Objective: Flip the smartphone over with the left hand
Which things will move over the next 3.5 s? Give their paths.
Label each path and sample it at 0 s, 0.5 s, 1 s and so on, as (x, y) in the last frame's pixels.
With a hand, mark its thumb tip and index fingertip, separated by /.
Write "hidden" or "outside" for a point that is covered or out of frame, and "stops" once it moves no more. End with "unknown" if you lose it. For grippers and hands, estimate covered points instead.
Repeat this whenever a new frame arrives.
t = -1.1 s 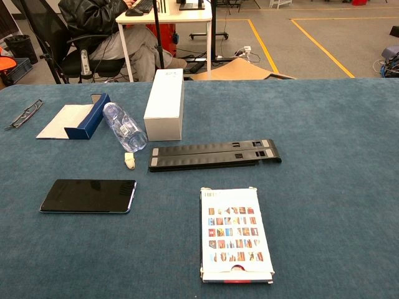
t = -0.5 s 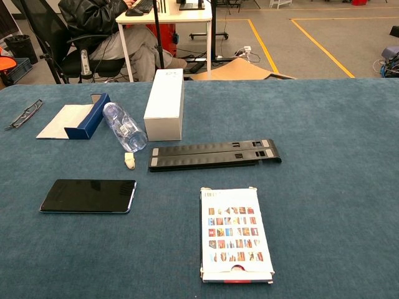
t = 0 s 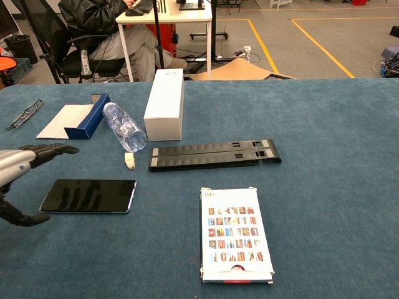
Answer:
teal smartphone: (89, 196) (89, 195) (92, 190) (81, 198) (57, 221) (67, 213) (72, 208) (74, 207)
left robot hand: (49, 217)/(79, 151) (79, 217)/(106, 158) (89, 208)/(115, 167) (73, 214)/(105, 184) (42, 230)/(83, 211) (62, 206)/(97, 192) (76, 171)/(104, 144) outside

